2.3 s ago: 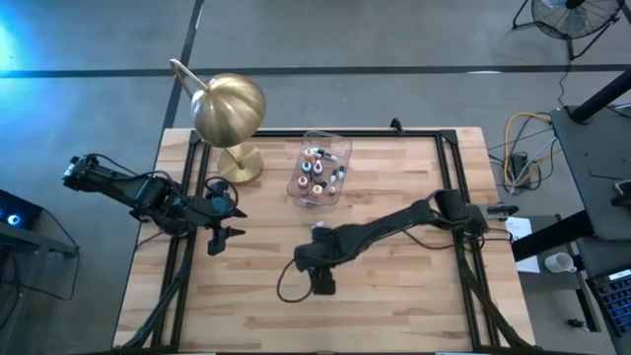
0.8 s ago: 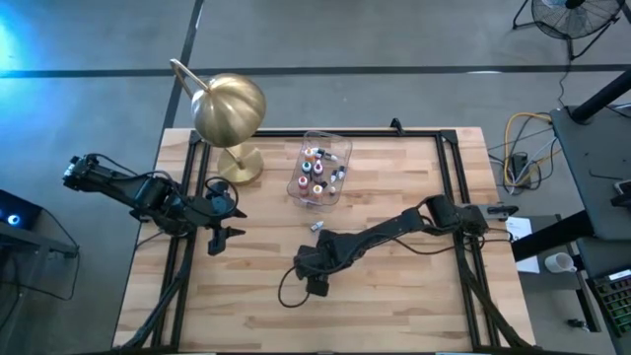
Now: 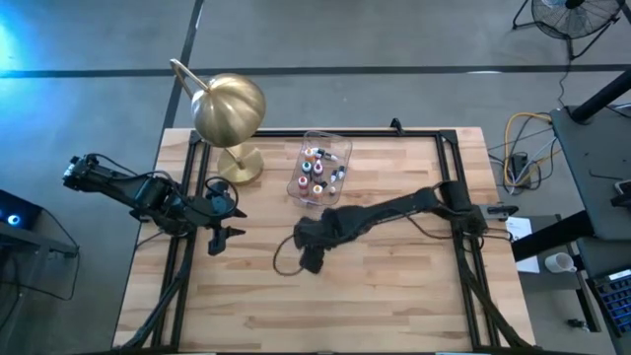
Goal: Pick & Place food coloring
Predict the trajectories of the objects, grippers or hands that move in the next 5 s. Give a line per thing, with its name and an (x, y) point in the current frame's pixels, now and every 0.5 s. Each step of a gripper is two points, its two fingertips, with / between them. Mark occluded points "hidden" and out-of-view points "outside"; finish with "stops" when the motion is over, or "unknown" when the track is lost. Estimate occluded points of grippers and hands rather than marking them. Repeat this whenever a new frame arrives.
robot's right gripper: (310, 252)/(316, 242) (319, 268)/(313, 254) (321, 268)/(315, 255) (319, 265)/(318, 261) (314, 232)/(315, 228) (327, 164)/(335, 159) (323, 194)/(329, 180) (320, 243)/(320, 229) (316, 239)/(313, 225) stops

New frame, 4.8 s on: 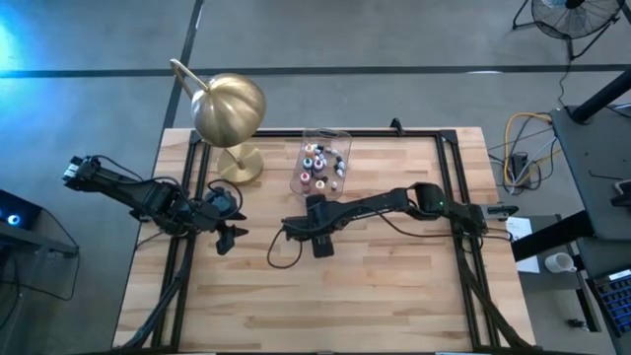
robot's right gripper: (318, 234)/(316, 221) (305, 226)/(312, 214) (309, 236)/(322, 235) (310, 224)/(323, 228) (313, 221)/(325, 227) (313, 215)/(326, 220) (313, 228)/(325, 234) (312, 219)/(325, 221) (310, 224)/(322, 224) (308, 227)/(320, 226) (314, 231)/(317, 230)

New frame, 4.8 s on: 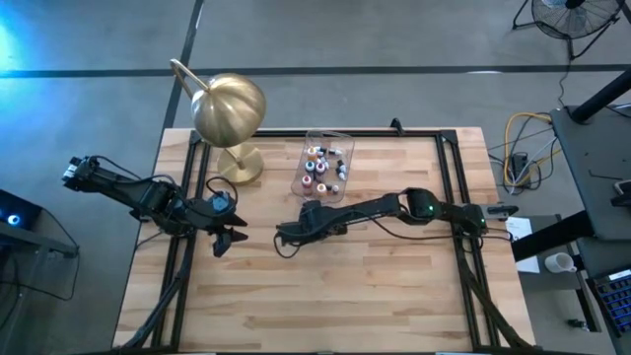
robot's left gripper: (247, 226)/(249, 236) (249, 224)/(251, 235) (254, 224)/(256, 234) (255, 224)/(256, 233) (256, 212)/(259, 221) (259, 213)/(262, 223) (256, 208)/(259, 218) (263, 196)/(264, 205) (233, 179)/(233, 189) (242, 189)/(243, 198) (239, 182)/(242, 189)
robot's right gripper: (312, 229)/(318, 228) (322, 218)/(325, 216) (338, 155)/(347, 153) (352, 141)/(369, 134) (341, 193)/(353, 179) (322, 217)/(324, 206) (380, 194)/(378, 182) (414, 204)/(407, 191) stops

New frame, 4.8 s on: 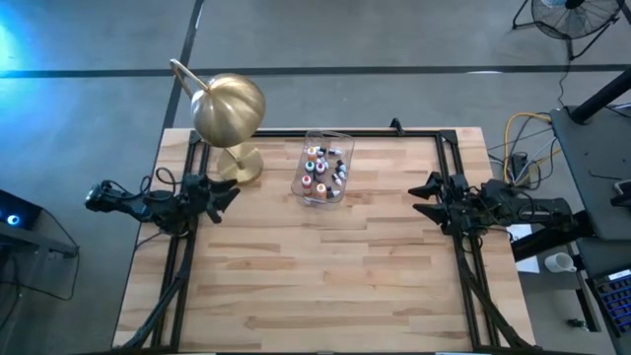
robot's left gripper: (240, 183)/(244, 191) (240, 182)/(243, 189) (243, 180)/(246, 189) (252, 200)/(252, 212) (252, 213)/(249, 225) stops
robot's right gripper: (412, 205)/(407, 193) (411, 206)/(407, 193) (411, 206)/(407, 193) (411, 206)/(407, 194) (411, 206)/(407, 194) (411, 206)/(407, 194) (411, 206)/(407, 193) (399, 218)/(398, 202) (407, 230)/(401, 213) stops

